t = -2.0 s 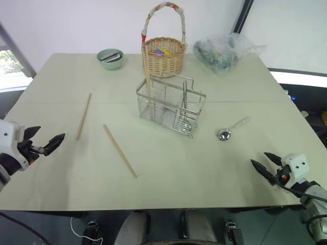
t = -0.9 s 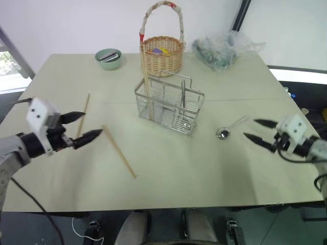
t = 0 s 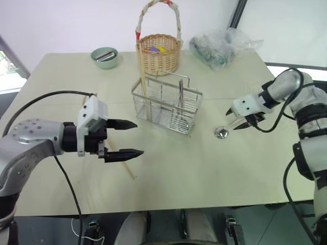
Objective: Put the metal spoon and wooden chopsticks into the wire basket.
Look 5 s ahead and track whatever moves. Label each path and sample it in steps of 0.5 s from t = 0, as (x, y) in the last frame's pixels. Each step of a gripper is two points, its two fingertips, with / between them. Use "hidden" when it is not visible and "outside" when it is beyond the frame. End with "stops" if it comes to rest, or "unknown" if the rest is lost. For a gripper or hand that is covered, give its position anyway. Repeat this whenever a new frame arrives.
metal spoon: (232, 129) (232, 129) (228, 127) (218, 112) (205, 88) (191, 87) (183, 100) (181, 105) (181, 105) (184, 105) (184, 105)
left gripper: (137, 126)/(144, 152) (141, 125)/(148, 151) (142, 118)/(150, 145) (139, 106)/(148, 133) (133, 93)/(142, 119) (130, 85)/(139, 111) (114, 72)/(128, 94) (55, 80)/(79, 82) (68, 104)/(88, 104) (75, 113)/(93, 114) (79, 116)/(83, 117)
right gripper: (225, 115)/(233, 130) (222, 120)/(234, 131) (224, 124)/(229, 129) (217, 109)/(219, 112) (204, 84)/(203, 86) (190, 81)/(189, 84) (208, 52)/(198, 70) (211, 99)/(211, 127) (213, 107)/(211, 135) (216, 110)/(211, 138) (217, 107)/(211, 134)

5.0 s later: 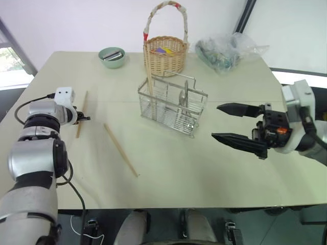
wooden chopstick: (82, 114) (84, 55) (121, 17) (149, 44) (158, 63) (160, 78) (163, 76) (165, 76) stops
wooden chopstick: (121, 150) (121, 150) (121, 150) (121, 150) (121, 150) (121, 150) (122, 150) (124, 149) (125, 149) (122, 151) (108, 91)
left gripper: (79, 116)/(83, 117) (83, 66)/(87, 66) (116, 7)/(120, 7) (147, 41)/(151, 41) (150, 61)/(157, 61) (124, 58)/(144, 60) (95, 92)/(117, 96) (100, 117)/(118, 117) (107, 128)/(116, 126) (110, 129)/(115, 127) (91, 73)/(95, 72)
right gripper: (217, 107)/(211, 134) (217, 111)/(212, 138) (219, 109)/(212, 134) (224, 108)/(214, 131) (224, 105)/(214, 128) (225, 104)/(215, 126) (219, 110)/(210, 133) (215, 114)/(207, 137) (216, 114)/(207, 136) (216, 114)/(207, 136) (222, 111)/(212, 134)

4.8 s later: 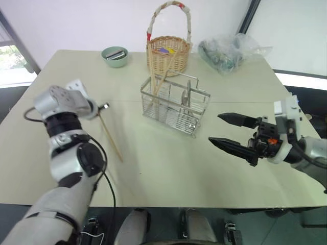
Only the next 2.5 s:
metal spoon: (189, 105) (189, 105) (185, 105) (184, 105) stops
wooden chopstick: (166, 76) (166, 76) (163, 76) (159, 78) (156, 78) (154, 78)
wooden chopstick: (108, 133) (108, 28) (145, 33) (154, 70) (153, 79) (152, 81)
left gripper: (96, 110)/(99, 108) (84, 18)/(88, 18) (137, 9)/(141, 9) (151, 28)/(168, 33) (94, 15)/(117, 33) (47, 22)/(71, 48)
right gripper: (217, 115)/(208, 138) (228, 104)/(218, 127) (237, 100)/(224, 122) (235, 97)/(221, 118) (232, 90)/(220, 112) (228, 86)/(218, 107)

